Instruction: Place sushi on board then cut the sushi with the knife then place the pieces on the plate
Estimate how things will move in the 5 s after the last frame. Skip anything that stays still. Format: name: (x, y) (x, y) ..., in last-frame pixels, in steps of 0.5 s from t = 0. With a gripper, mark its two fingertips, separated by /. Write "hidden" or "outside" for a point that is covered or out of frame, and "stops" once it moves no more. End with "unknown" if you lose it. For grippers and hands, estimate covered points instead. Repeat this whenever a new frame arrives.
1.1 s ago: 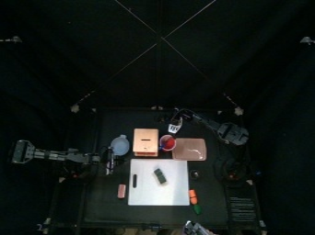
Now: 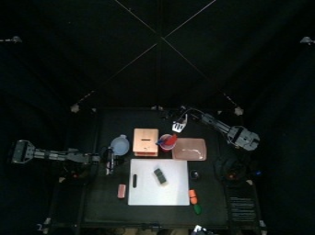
red toy knife: (172, 139) (177, 138) (179, 143) (177, 155) (176, 163) (177, 168) (179, 172) (180, 174) (178, 171) (176, 168) (173, 166)
left gripper: (126, 161)/(126, 159) (126, 161)/(126, 159) (128, 163)/(128, 161) (131, 166)/(131, 165) (136, 170)/(136, 169) (143, 174)/(143, 172) (150, 175)/(151, 172) (156, 174)/(156, 171) (157, 173)/(158, 170) (159, 171)/(159, 168) (156, 168)/(156, 164)
right gripper: (174, 134)/(176, 135) (182, 134)/(183, 135) (186, 139)/(187, 141) (184, 152)/(185, 154) (184, 161)/(184, 163) (184, 166)/(185, 168) (186, 170)/(187, 172) (188, 172)/(188, 174) (185, 169)/(186, 171) (184, 167)/(184, 169) (182, 165)/(182, 167)

